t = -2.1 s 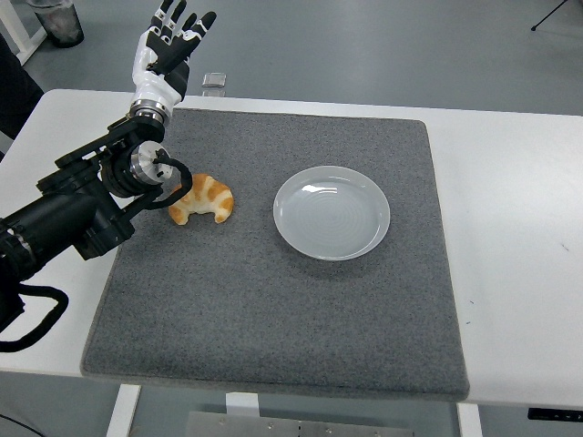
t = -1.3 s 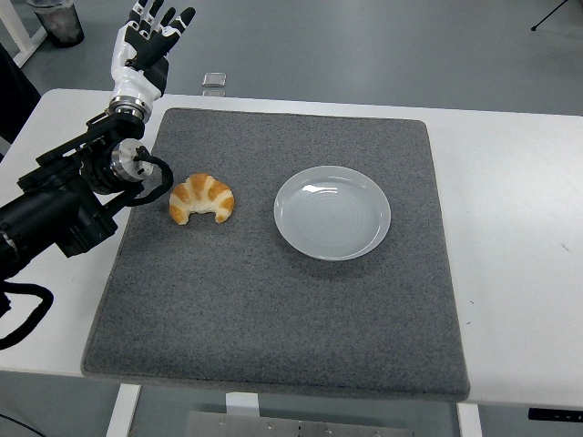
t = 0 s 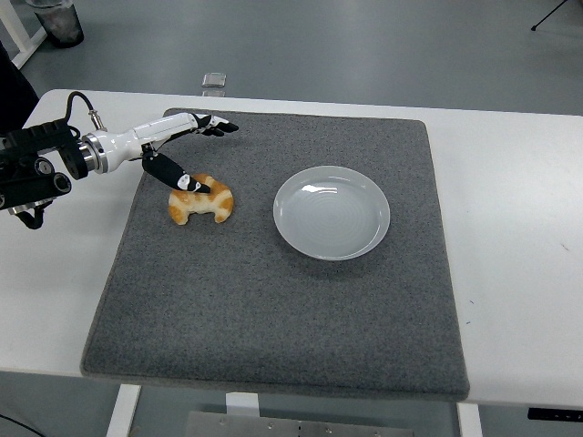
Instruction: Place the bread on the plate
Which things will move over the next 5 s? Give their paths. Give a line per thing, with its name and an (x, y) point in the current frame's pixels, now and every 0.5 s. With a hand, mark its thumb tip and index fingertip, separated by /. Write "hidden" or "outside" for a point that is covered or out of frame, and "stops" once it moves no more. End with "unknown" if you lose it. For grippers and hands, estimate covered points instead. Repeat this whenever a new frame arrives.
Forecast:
golden croissant: (201, 198) (201, 198) (201, 198) (201, 198) (201, 198) (201, 198) (201, 194) (198, 187) (206, 137) (243, 100) (295, 88)
black and white robot hand: (210, 190)/(238, 128) (195, 205)/(236, 146) (184, 206)/(229, 152) (179, 213)/(223, 161) (188, 215)/(230, 164) (200, 219)/(241, 170) (209, 212)/(238, 182) (210, 199)/(230, 182) (219, 148)/(239, 130) (257, 112)/(280, 92) (307, 103)/(333, 81)

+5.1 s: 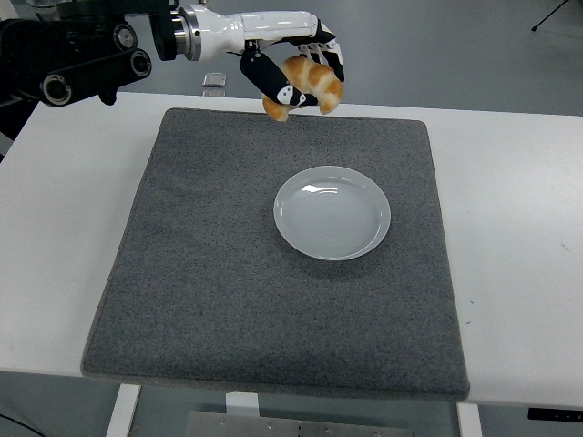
golden croissant: (303, 86) (334, 154) (330, 181) (327, 201) (316, 207) (319, 206) stops
black and white robot hand: (316, 101)/(343, 79) (345, 170)/(373, 154) (341, 197)/(367, 182) (338, 215)/(362, 201) (326, 221)/(349, 207) (327, 225)/(360, 198) (334, 211)/(379, 160) (327, 149)/(350, 87) (305, 62)/(285, 0) (228, 50)/(200, 14) (174, 47)/(141, 32)

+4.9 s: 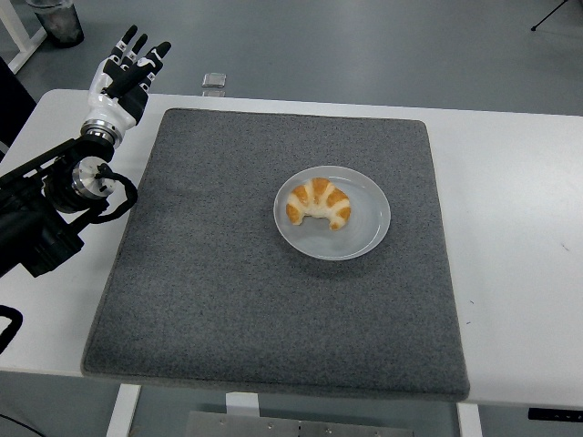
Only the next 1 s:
black and white robot hand: (169, 45)/(135, 27) (195, 58)/(163, 49) (204, 60)/(173, 50)

